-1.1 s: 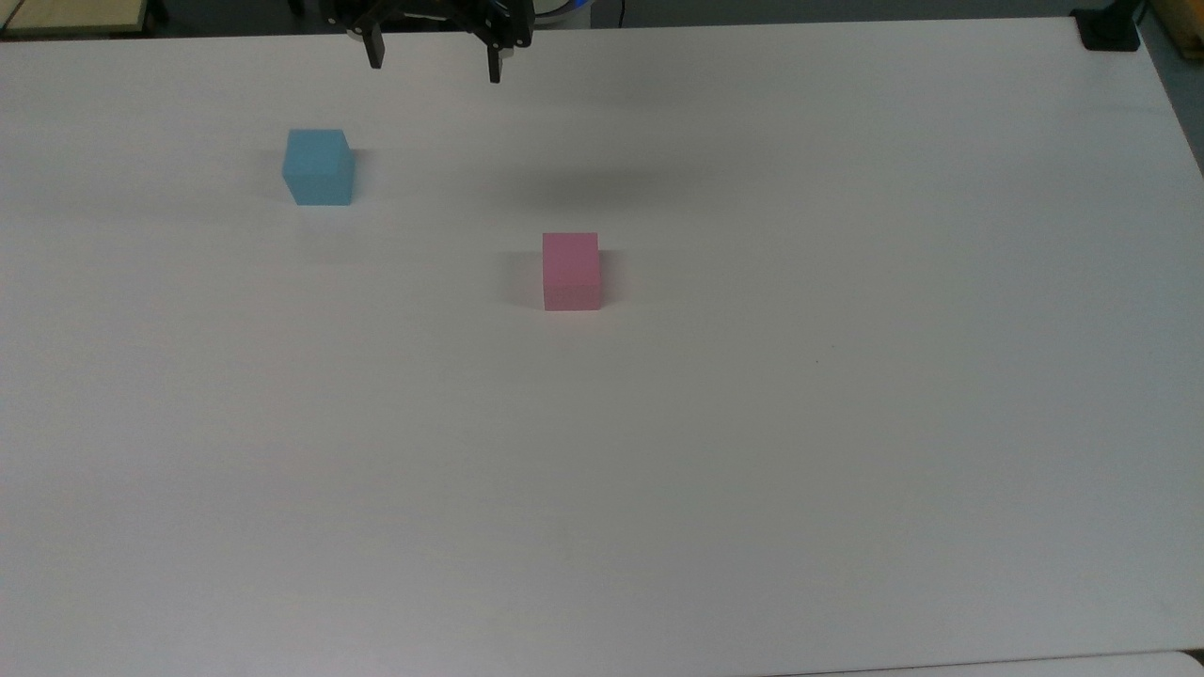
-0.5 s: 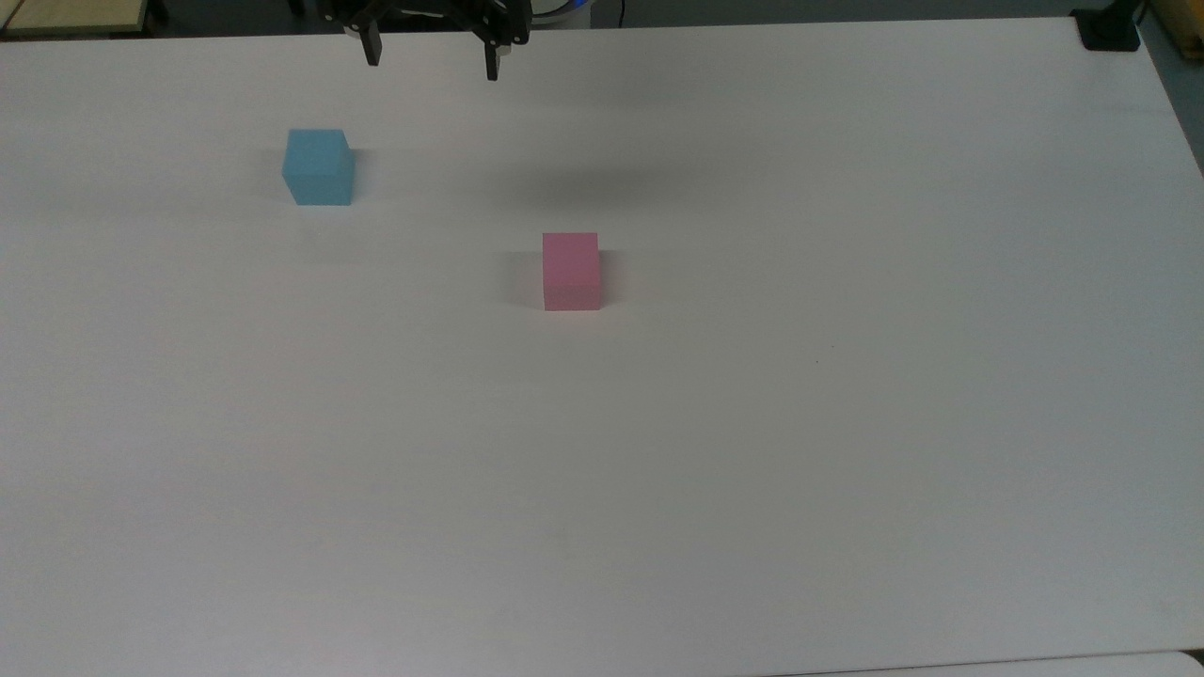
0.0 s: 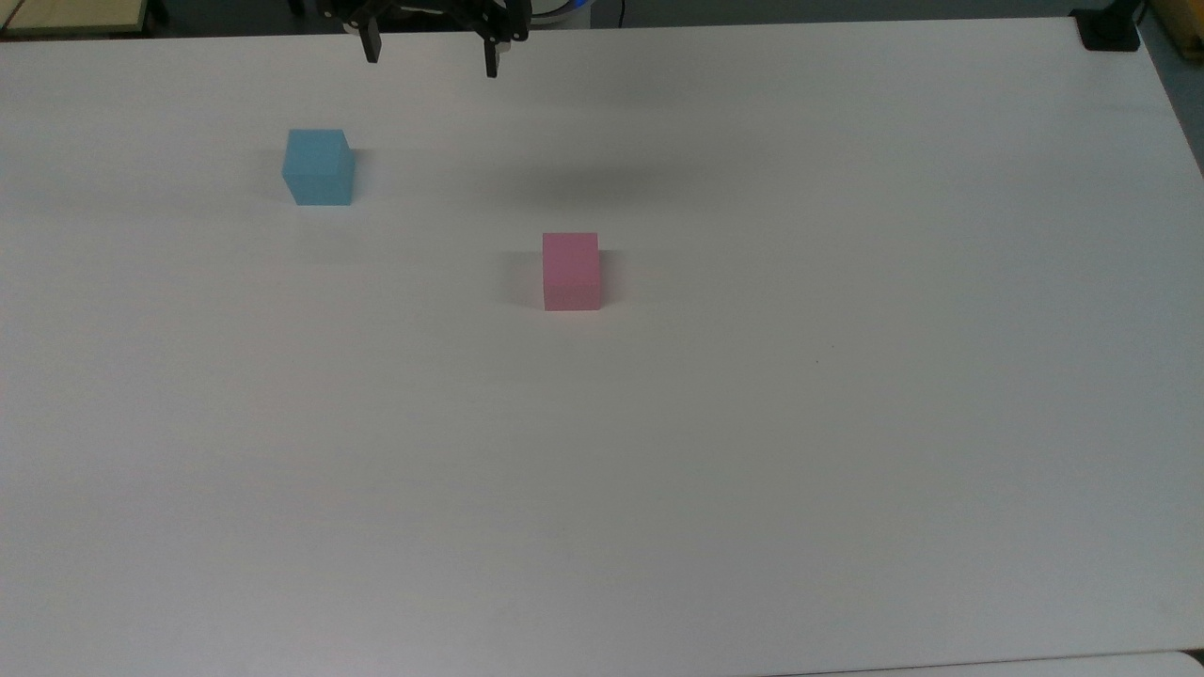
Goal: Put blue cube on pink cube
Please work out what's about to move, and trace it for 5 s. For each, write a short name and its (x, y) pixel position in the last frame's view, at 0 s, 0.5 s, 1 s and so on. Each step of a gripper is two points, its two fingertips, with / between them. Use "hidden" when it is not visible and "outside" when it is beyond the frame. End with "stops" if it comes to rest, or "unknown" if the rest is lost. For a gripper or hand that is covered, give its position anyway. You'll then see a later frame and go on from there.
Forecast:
blue cube: (318, 167) (318, 167) (318, 167) (318, 167) (318, 167) (318, 167) (318, 167) (313, 166) (297, 147) (247, 52) (270, 17)
gripper: (382, 55)/(488, 67) outside outside outside (265, 131)/(344, 135) (269, 146)/(346, 150) (276, 154)/(351, 157) (297, 167)/(343, 168) (278, 143)/(326, 142) (223, 47)/(278, 48) (223, 3)/(284, 2)

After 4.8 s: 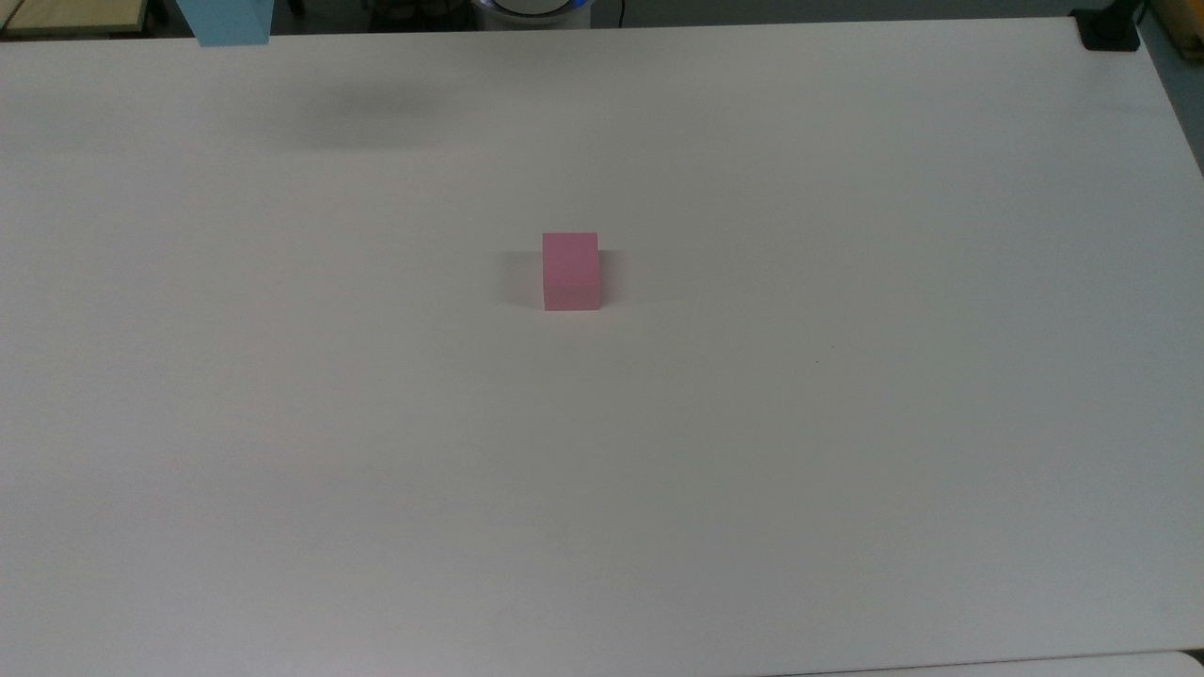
blue cube: (228, 0) (336, 42) (495, 117) (562, 143) (577, 178) (583, 223) (573, 236) (560, 244) stops
gripper: outside (306, 40)/(367, 38) (474, 120)/(536, 118) (535, 140)/(595, 139) (550, 173)/(607, 172) (559, 221)/(612, 221) (546, 226)/(598, 228) (528, 229)/(608, 232) (521, 224)/(606, 227) (468, 86)/(570, 96) (388, 35)/(495, 45)

